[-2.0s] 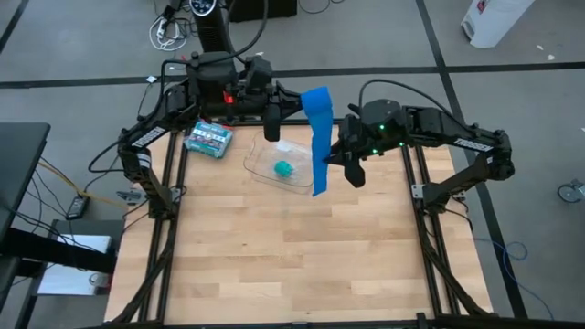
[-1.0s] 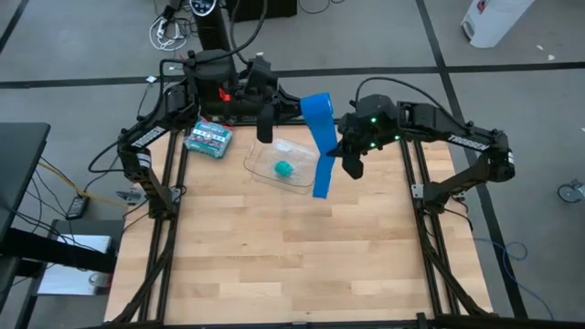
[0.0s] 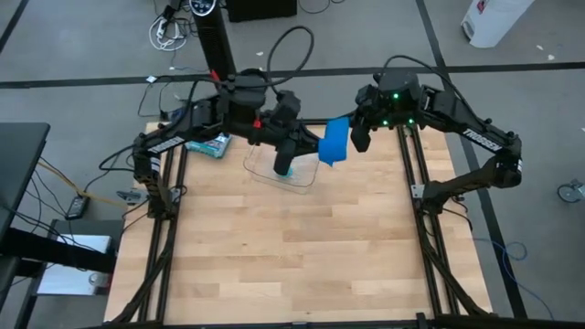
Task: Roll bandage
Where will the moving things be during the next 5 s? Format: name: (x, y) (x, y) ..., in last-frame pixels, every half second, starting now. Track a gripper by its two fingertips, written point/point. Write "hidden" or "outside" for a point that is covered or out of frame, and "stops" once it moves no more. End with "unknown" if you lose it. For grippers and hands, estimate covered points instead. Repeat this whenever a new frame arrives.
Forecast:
blue bandage: (334, 143) (335, 143) (335, 140) (332, 135) (331, 135) (329, 136) (328, 139) (327, 137) (328, 132) stops
robot's left gripper: (329, 148)/(329, 149) (331, 165)/(331, 166) (329, 167)/(329, 168) (323, 155)/(323, 156) (321, 143)/(321, 144) (323, 136)/(323, 137) (321, 129)/(321, 129) (324, 125)/(324, 126) (321, 123)/(322, 124) (320, 117)/(321, 117) (317, 114)/(318, 114)
robot's right gripper: (339, 120)/(339, 120) (337, 107)/(337, 107) (339, 106)/(339, 106) (338, 112)/(338, 112) (335, 130)/(335, 130) (325, 153)/(325, 153) (327, 162)/(327, 162) (319, 164)/(319, 160) (327, 164)/(325, 151) (325, 162)/(326, 144) (329, 158)/(332, 140)

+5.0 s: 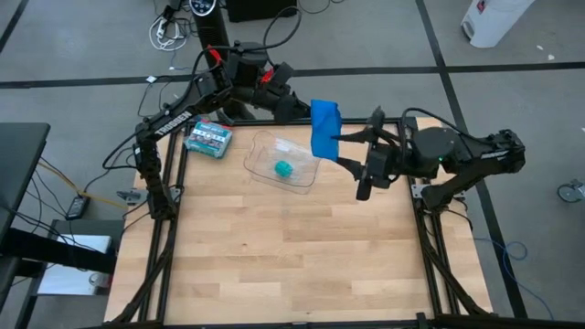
blue bandage: (325, 128) (318, 114) (322, 122) (323, 118) (323, 117) (328, 109) (333, 117) (337, 136) (332, 135) (332, 135) (327, 131)
robot's left gripper: (317, 114)/(318, 114) (316, 112)/(316, 112) (317, 115)/(317, 115) (318, 112)/(318, 113) (319, 111)/(319, 111) (315, 118)/(315, 119) (313, 102)/(314, 103) (309, 92)/(310, 93) (311, 84)/(311, 84) (309, 79)/(310, 80) (306, 79)/(307, 80)
robot's right gripper: (329, 158)/(332, 140) (338, 161)/(344, 145) (343, 143)/(351, 132) (330, 130)/(338, 119) (334, 114)/(335, 113) (339, 71)/(339, 71) (338, 117)/(338, 117) (357, 193)/(357, 193) (343, 202)/(340, 199) (343, 214)/(334, 198) (342, 202)/(337, 181)

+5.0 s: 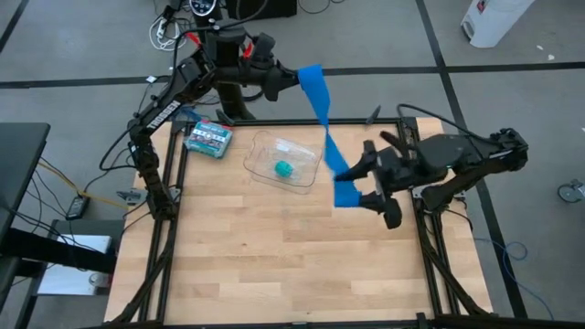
blue bandage: (327, 131) (327, 133) (325, 133) (326, 133) (325, 131) (323, 127) (308, 106) (313, 114) (321, 128) (326, 134) (324, 128)
robot's left gripper: (306, 79)/(307, 80) (304, 72)/(304, 73) (303, 74)/(303, 74) (302, 76)/(303, 76) (302, 76)/(303, 77) (302, 76)/(303, 77) (303, 77)/(303, 78) (310, 96)/(310, 97) (317, 113)/(317, 114) (320, 109)/(320, 110) (321, 105)/(320, 106)
robot's right gripper: (342, 202)/(337, 181) (352, 226)/(349, 206) (357, 200)/(361, 179) (366, 200)/(370, 183) (375, 183)/(380, 169) (381, 190)/(383, 177) (385, 207)/(388, 197) (357, 176)/(362, 167) (339, 167)/(341, 158) (327, 170)/(329, 161) (326, 163)/(326, 163)

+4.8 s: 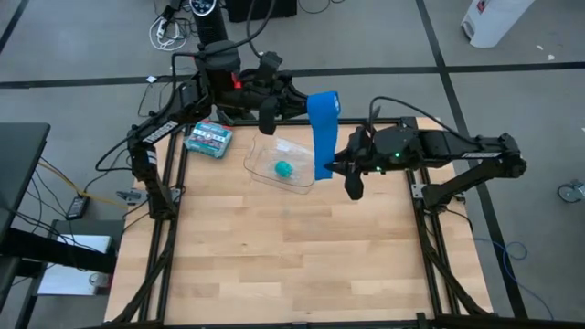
blue bandage: (324, 128) (324, 128) (325, 136) (329, 144) (337, 150) (337, 144) (335, 136) (334, 134) (333, 137) (333, 140) (334, 144)
robot's left gripper: (321, 105)/(321, 106) (319, 105)/(319, 106) (313, 113)/(313, 114) (320, 144)/(320, 145) (332, 168)/(332, 169) (332, 180)/(332, 181) (332, 161)/(332, 162) (329, 150)/(330, 151) (330, 143)/(330, 143) (331, 137)/(331, 137) (333, 131)/(333, 132)
robot's right gripper: (325, 167)/(327, 161) (331, 160)/(331, 160) (348, 148)/(348, 148) (347, 134)/(347, 134) (346, 119)/(346, 119) (338, 104)/(338, 104) (338, 109)/(338, 109) (340, 119)/(340, 119) (341, 145)/(341, 145) (341, 165)/(341, 165) (341, 174)/(341, 173)

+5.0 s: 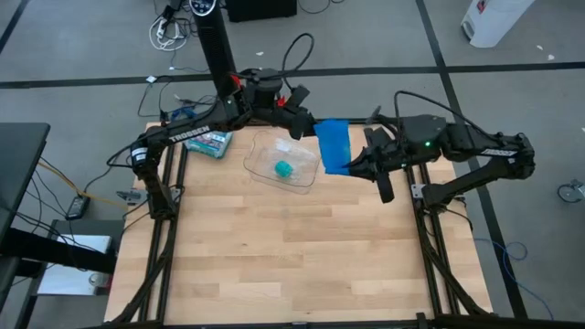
blue bandage: (334, 144) (335, 146) (336, 144) (333, 139) (331, 130) (330, 119) (330, 118) (331, 123) (331, 128) (332, 125) (335, 130)
robot's left gripper: (333, 131)/(333, 132) (333, 129)/(333, 129) (331, 124)/(331, 124) (327, 117)/(327, 117) (326, 115)/(326, 115) (326, 111)/(326, 111) (325, 105)/(325, 105) (328, 117)/(328, 117) (329, 114)/(329, 114) (329, 108)/(328, 109) (326, 110)/(326, 111)
robot's right gripper: (341, 174)/(341, 173) (327, 181)/(327, 170) (336, 182)/(336, 168) (338, 177)/(339, 160) (346, 188)/(348, 171) (351, 175)/(356, 164) (346, 170)/(350, 160) (335, 166)/(337, 156) (320, 175)/(321, 172) (330, 167)/(330, 167) (347, 145)/(347, 145)

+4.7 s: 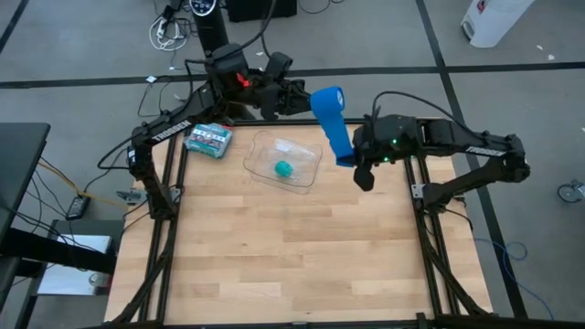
blue bandage: (333, 122) (336, 135) (340, 149) (342, 145) (344, 141) (343, 140) (341, 142) (340, 143) (340, 146) (340, 147) (338, 141)
robot's left gripper: (326, 104)/(326, 104) (327, 129)/(327, 129) (334, 153)/(333, 154) (335, 168)/(335, 168) (337, 168)/(337, 168) (336, 149)/(336, 149) (335, 141)/(335, 141) (336, 136)/(337, 137) (336, 136)/(336, 136) stops
robot's right gripper: (339, 160)/(339, 160) (349, 143)/(349, 143) (347, 130)/(347, 130) (343, 116)/(343, 116) (339, 110)/(339, 110) (336, 124)/(336, 124) (330, 142)/(330, 142) (330, 156)/(329, 144) (332, 167)/(331, 150) (332, 172)/(330, 151) (335, 161)/(337, 143)

